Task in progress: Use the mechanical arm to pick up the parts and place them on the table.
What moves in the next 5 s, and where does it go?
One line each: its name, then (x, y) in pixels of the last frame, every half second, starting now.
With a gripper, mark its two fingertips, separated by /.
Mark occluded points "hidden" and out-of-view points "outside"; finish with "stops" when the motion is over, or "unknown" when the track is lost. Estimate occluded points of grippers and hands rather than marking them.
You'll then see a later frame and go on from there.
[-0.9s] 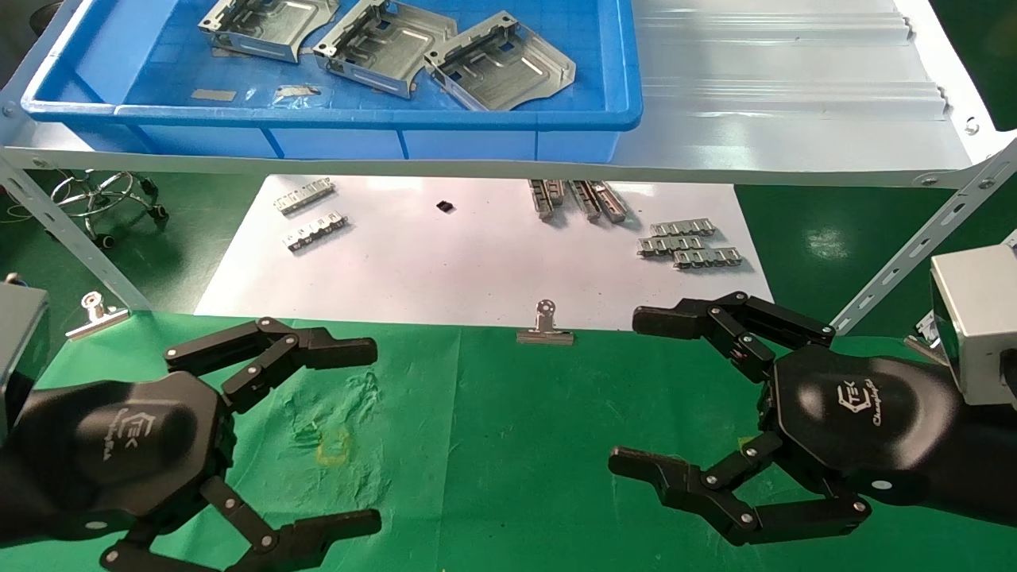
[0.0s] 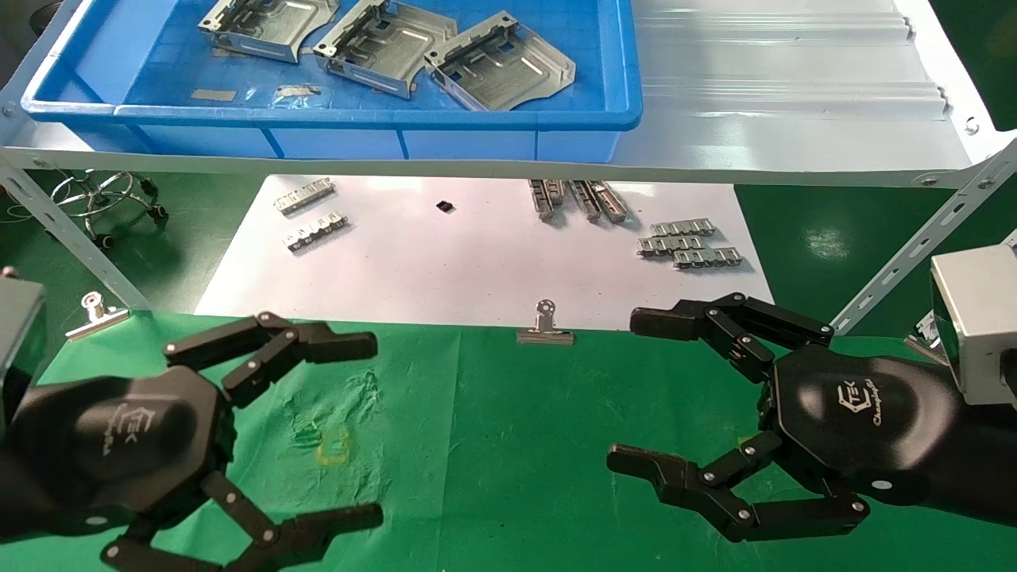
stamped metal bracket: (386, 46) (386, 46) (386, 46) (386, 46) (386, 46) (383, 45) (374, 38) (352, 14) (346, 68) (343, 265) (307, 502)
robot's left gripper: (348, 469)/(344, 340) (382, 220)/(344, 145) (368, 68)/(316, 19) (362, 32)/outside (371, 46)/(321, 6) (365, 49)/(333, 23) (352, 39)/(340, 30) outside (346, 8)/outside (330, 259)/(329, 245) (316, 435)/(318, 423)
robot's right gripper: (569, 459)/(588, 328) (561, 442)/(577, 337) (552, 409)/(560, 360) (552, 389)/(554, 377) stops

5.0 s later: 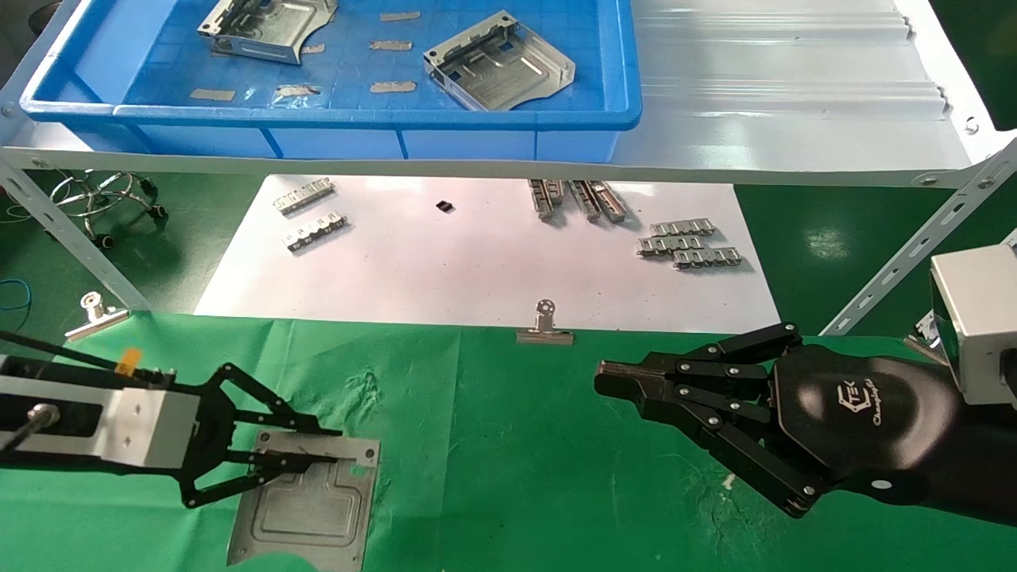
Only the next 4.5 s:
stamped metal bracket: (307, 502) (323, 466) (318, 453) stops
robot's left gripper: (316, 435)/(318, 423) (323, 433)/(324, 423) (324, 427)/(325, 417) (330, 426)/(332, 405) (347, 434)/(347, 381) (358, 442)/(354, 360) (358, 456)/(353, 356) (348, 502)/(349, 376) (339, 552)/(347, 402) (340, 543)/(347, 397)
robot's right gripper: (552, 386)/(554, 380) (552, 386)/(554, 380) (552, 386)/(554, 380) (552, 386)/(554, 380) (552, 388)/(554, 379) (552, 403)/(558, 365) (558, 436)/(573, 341) (569, 457)/(587, 329) stops

